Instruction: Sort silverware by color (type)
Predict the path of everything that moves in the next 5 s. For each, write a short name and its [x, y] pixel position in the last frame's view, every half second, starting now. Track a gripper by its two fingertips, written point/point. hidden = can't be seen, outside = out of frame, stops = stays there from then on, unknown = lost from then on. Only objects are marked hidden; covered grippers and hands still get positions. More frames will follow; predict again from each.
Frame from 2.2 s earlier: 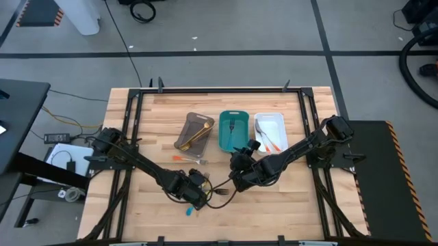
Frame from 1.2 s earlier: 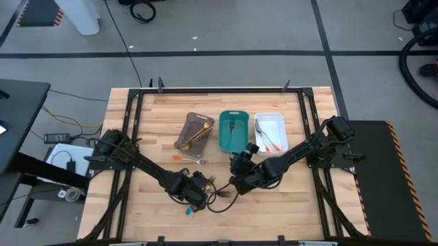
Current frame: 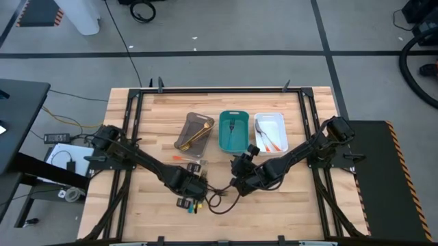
robot's left gripper: [196, 183]/[194, 189] [195, 187]/[192, 193] [195, 185]/[191, 190] [195, 188]/[191, 193] [192, 189]/[189, 195] [192, 189]/[188, 194] [192, 191]/[188, 194] [190, 192]/[190, 193] [189, 185]/[189, 186] [183, 179]/[183, 179] [180, 176]/[180, 176]

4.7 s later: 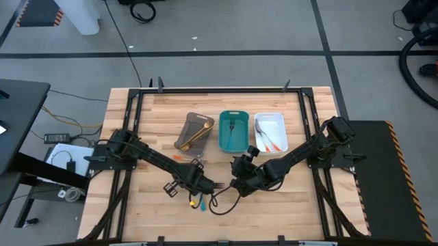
robot's left gripper: [182, 178]/[181, 178] [180, 173]/[180, 173] [191, 169]/[191, 169] [198, 160]/[197, 160] [207, 151]/[207, 151] [218, 135]/[217, 135] [226, 128]/[226, 128] [232, 131]/[232, 131] [233, 128]/[233, 128] [234, 133]/[233, 133] [233, 133]/[232, 133]
robot's right gripper: [231, 162]/[233, 157] [240, 158]/[243, 153] [249, 153]/[253, 149] [254, 158]/[258, 154] [258, 170]/[261, 166] [256, 177]/[259, 173] stops

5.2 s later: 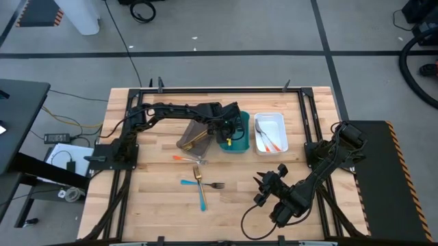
robot's left gripper: [234, 133]/[231, 133] [236, 131]/[231, 131] [235, 128]/[231, 129] [229, 130]/[224, 132] [208, 152]/[205, 155] [202, 166]/[200, 168] [190, 166]/[189, 168] [187, 164]/[186, 166] [188, 158]/[188, 160] [190, 158]/[190, 162] [190, 157]/[190, 164]
robot's right gripper: [254, 177]/[258, 173] [254, 177]/[257, 173] [254, 177]/[257, 173] [259, 181]/[262, 176] [261, 181]/[264, 176] [245, 183]/[246, 179] [231, 171]/[232, 168] [224, 164]/[225, 160] stops

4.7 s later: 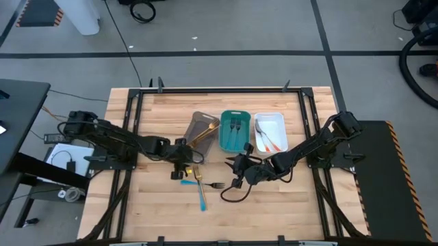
orange-handled silver fork: [190, 160] [190, 160] [190, 160] [190, 160] [190, 160] [192, 157] [198, 155] [205, 153] [213, 146] [221, 140] [227, 136]
robot's left gripper: [190, 159]/[189, 166] [191, 156]/[190, 163] [191, 157]/[191, 164] [190, 157]/[189, 163] [189, 159]/[189, 159] [190, 157]/[190, 157] [196, 155]/[196, 155] [204, 155]/[203, 155] [213, 154]/[213, 154] [225, 143]/[225, 143] [231, 137]/[231, 138]
robot's right gripper: [225, 162]/[227, 159] [225, 162]/[226, 159] [229, 161]/[231, 157] [236, 152]/[238, 148] [236, 152]/[238, 149] [236, 153]/[238, 150] [238, 154]/[240, 151] [244, 155]/[246, 152] [253, 160]/[255, 157] [256, 167]/[258, 164] [257, 166]/[259, 163]

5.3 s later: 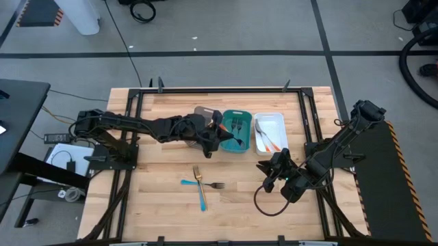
orange-handled silver fork: [230, 133] [230, 133] [230, 133] [232, 132] [235, 124] [237, 111] [239, 108] [241, 112] [244, 114] stops
robot's left gripper: [233, 136]/[233, 137] [233, 136]/[233, 137] [233, 136]/[233, 137] [234, 135]/[234, 136] [237, 127]/[237, 128] [238, 110]/[238, 111] [241, 108]/[241, 109] [242, 114]/[242, 115] [245, 118]/[245, 118] [249, 114]/[249, 115] [249, 115]/[249, 116]
robot's right gripper: [257, 165]/[259, 162] [256, 164]/[258, 161] [256, 163]/[258, 161] [256, 164]/[258, 161] [256, 164]/[258, 161] [256, 164]/[258, 161] [256, 165]/[257, 162] [255, 166]/[257, 163] [256, 165]/[258, 162] [258, 148]/[261, 145] [259, 143]/[265, 136]

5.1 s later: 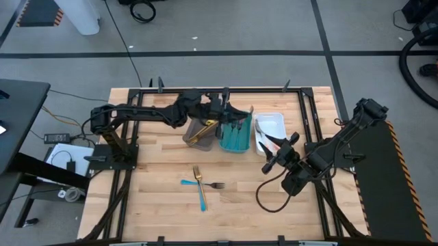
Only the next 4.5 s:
orange-handled silver fork: [244, 115] [236, 117] [231, 117] stops
robot's left gripper: [247, 115]/[247, 116] [240, 113]/[240, 114] [233, 116]/[233, 117] [232, 116]/[232, 117] [232, 116]/[232, 117] [233, 117]/[233, 118] [233, 117]/[233, 118] [234, 115]/[234, 120] [233, 110]/[234, 118] [233, 109]/[234, 119]
robot's right gripper: [259, 142]/[265, 135] [247, 135]/[253, 129] [235, 129]/[240, 122] [231, 123]/[236, 115] [227, 121]/[230, 113] [228, 118]/[230, 114] stops

